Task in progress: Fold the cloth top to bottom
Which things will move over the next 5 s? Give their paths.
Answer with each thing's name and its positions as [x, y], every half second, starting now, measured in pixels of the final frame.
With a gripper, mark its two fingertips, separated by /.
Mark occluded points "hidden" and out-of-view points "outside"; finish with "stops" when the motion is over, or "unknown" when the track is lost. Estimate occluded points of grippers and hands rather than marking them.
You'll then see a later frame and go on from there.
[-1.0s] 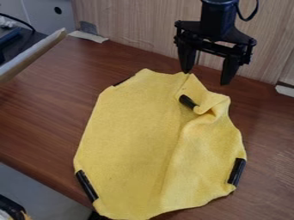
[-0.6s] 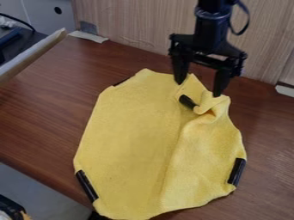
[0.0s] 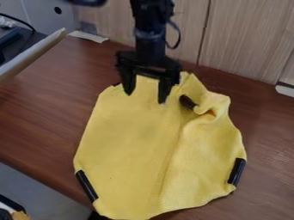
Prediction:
yellow cloth with black tape: [158, 145] [158, 145] [157, 144] [155, 144] [149, 144] [146, 145] [161, 149] [177, 154] [184, 152] [182, 158] [179, 156]
black robot gripper: [129, 95]/[161, 103] [107, 110]/[137, 117] [107, 112]/[128, 118] [106, 115]/[119, 118] [102, 116]/[109, 118] [98, 112]/[106, 114] [137, 96]/[145, 99] [181, 104]/[189, 109] [212, 143]/[220, 148] [212, 170]/[220, 177] [203, 163]/[219, 174]

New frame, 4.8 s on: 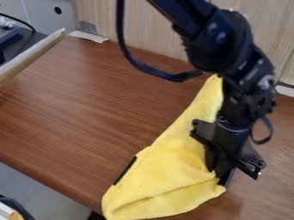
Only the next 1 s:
yellow cloth with black tape: [181, 159] [176, 154] [174, 156]
black robot gripper: [211, 171]/[219, 178] [194, 148]/[220, 165] [186, 117]/[223, 136]

